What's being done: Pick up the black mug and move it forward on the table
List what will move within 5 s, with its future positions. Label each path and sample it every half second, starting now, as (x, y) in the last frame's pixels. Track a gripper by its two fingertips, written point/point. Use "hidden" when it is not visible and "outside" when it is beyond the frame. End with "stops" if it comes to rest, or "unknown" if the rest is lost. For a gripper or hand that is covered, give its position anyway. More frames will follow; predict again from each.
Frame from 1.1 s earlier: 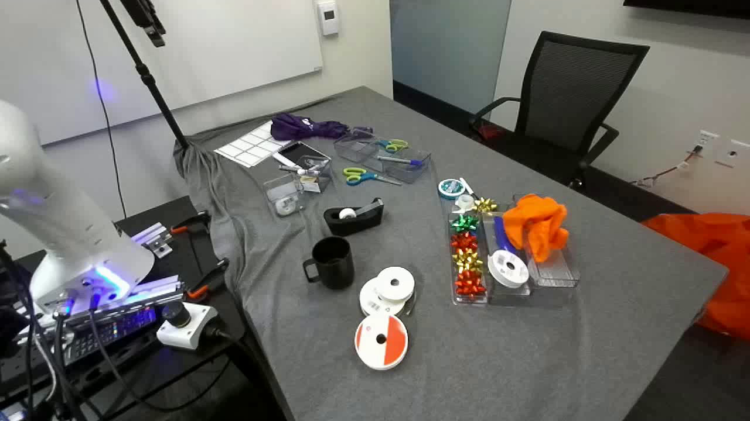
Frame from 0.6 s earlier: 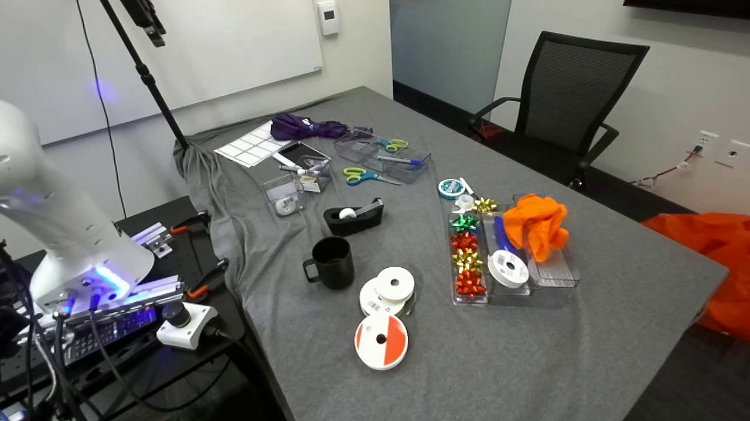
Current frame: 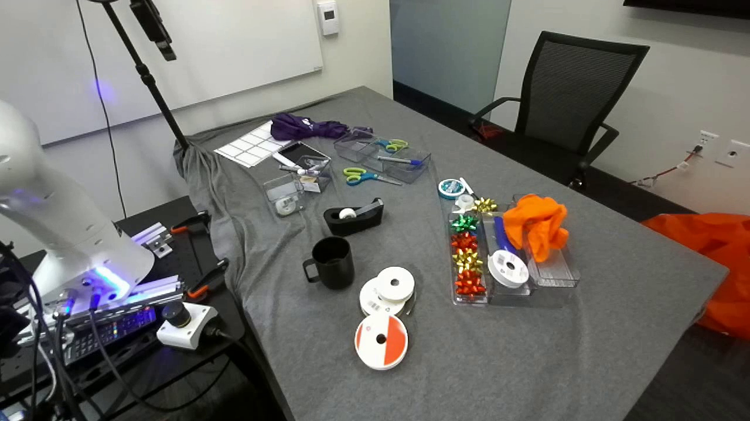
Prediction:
gripper: (174, 57)/(169, 43) (195, 90)/(187, 73) (206, 97)/(195, 81) (219, 109)/(207, 91) (262, 168)/(251, 145) (291, 212)/(283, 189) (303, 236)/(294, 214) (305, 237)/(295, 214) (305, 253)/(295, 229) (310, 272)/(299, 249) (322, 278)/(310, 257)

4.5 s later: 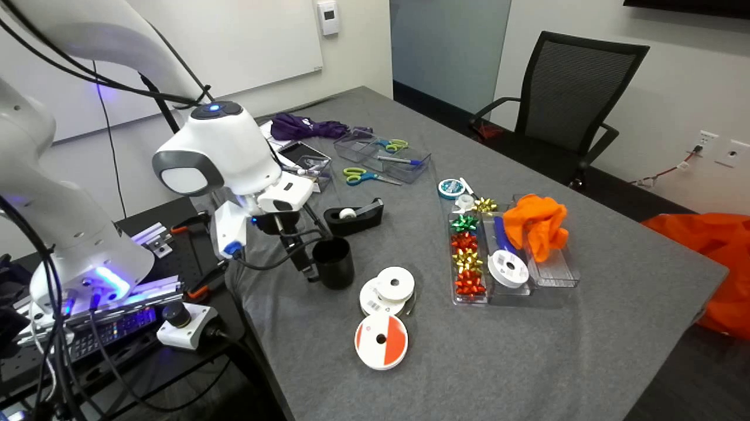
black mug: (332, 263) (333, 263) (336, 263) (340, 263) (341, 253) (343, 229) (361, 196) (390, 179) (410, 190) (420, 201) (425, 207)
gripper: (311, 272)/(300, 249) (323, 279)/(310, 258) (328, 290)/(320, 275) (328, 285)/(326, 281) (328, 282)/(326, 278) (329, 253)/(327, 248) (344, 213)/(343, 208) (372, 191)/(373, 186) (393, 203)/(395, 198) (404, 211)/(405, 207) (409, 216)/(411, 212)

